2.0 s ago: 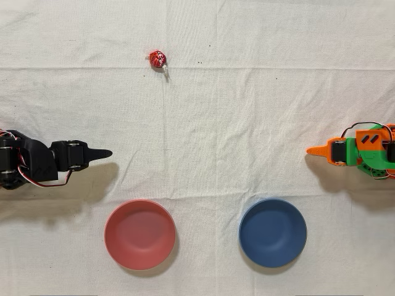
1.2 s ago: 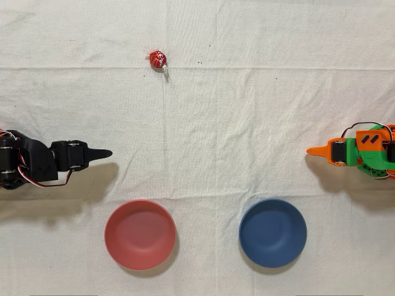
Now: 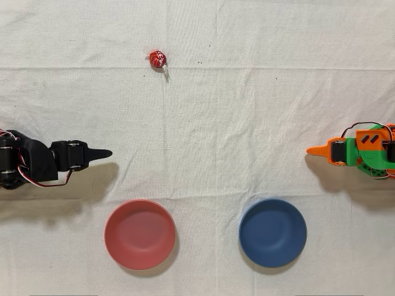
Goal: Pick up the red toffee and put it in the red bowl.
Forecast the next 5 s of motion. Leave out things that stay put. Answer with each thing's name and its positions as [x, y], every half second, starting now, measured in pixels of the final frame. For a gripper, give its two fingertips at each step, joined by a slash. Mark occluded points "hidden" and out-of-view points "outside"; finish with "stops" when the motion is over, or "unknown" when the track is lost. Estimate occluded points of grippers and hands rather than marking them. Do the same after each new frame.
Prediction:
gripper: [110, 154]/[110, 154] [110, 154]/[110, 154] [107, 153]/[107, 153] [101, 145]/[101, 145] [98, 99]/[98, 99] [105, 86]/[105, 86] [116, 73]/[116, 73] [122, 61]/[122, 61] [128, 54]/[130, 46] [129, 67]/[137, 44] [133, 71]/[143, 47]

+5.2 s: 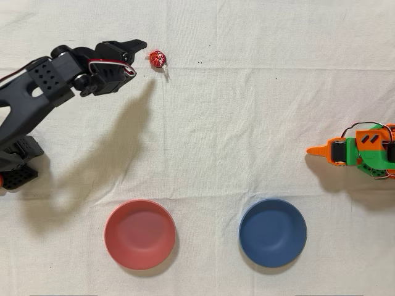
red wrapped toffee: [158, 59] [158, 59] [158, 59] [158, 59] [158, 59] [158, 58] [158, 58] [159, 58] [159, 58] [158, 62] [158, 80]
gripper: [136, 71]/[146, 47] [142, 72]/[152, 49] [148, 70]/[157, 47] [153, 68]/[162, 45] [153, 69]/[163, 46] [158, 65]/[166, 43] [155, 66]/[165, 44] [158, 64]/[163, 52] [158, 64]/[163, 53] [155, 68]/[159, 57] [155, 79]/[160, 67]

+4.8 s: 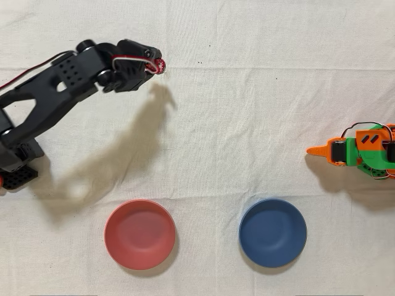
red wrapped toffee: [157, 66] [159, 108] [163, 163] [154, 213] [141, 245] [135, 251] [130, 245] [127, 242] stops
gripper: [155, 71]/[160, 59] [157, 109]/[163, 97] [161, 167]/[170, 158] [152, 216]/[162, 209] [137, 247]/[147, 242] [132, 252]/[142, 247] [129, 247]/[147, 241] [130, 248]/[153, 240] [131, 239]/[142, 235] [125, 208]/[125, 208] [126, 175]/[126, 175]

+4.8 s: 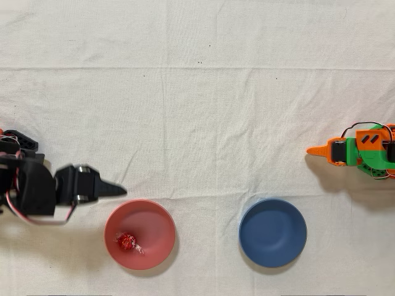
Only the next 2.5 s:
gripper: [127, 192]/[127, 192] [124, 164]/[124, 164] [120, 162]/[120, 162] [114, 160]/[114, 160] [110, 160]/[110, 160] [110, 160]/[110, 160]

